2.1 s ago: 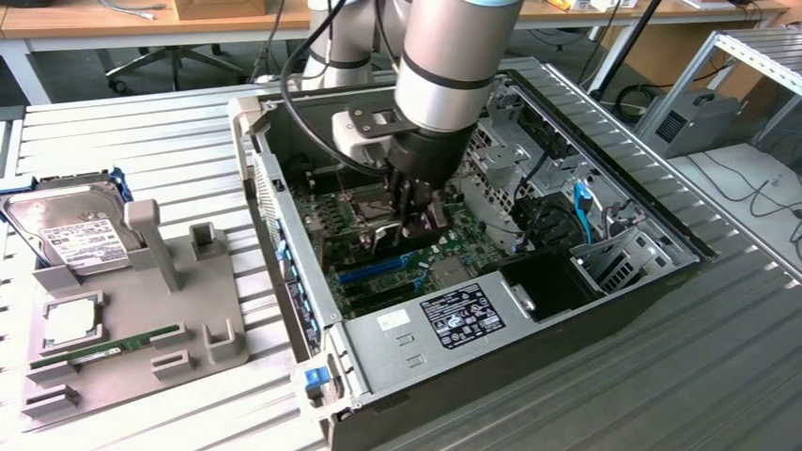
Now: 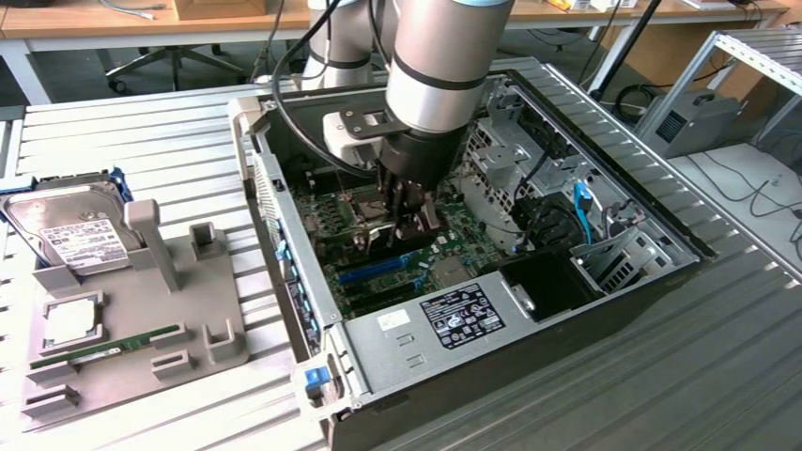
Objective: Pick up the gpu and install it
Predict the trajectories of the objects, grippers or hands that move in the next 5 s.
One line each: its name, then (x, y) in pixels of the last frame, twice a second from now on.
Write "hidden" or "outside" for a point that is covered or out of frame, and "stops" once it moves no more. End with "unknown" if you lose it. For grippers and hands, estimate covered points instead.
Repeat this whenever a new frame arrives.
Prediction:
black graphics card: (396, 239) (395, 241) (393, 243) (392, 246) (391, 248) stops

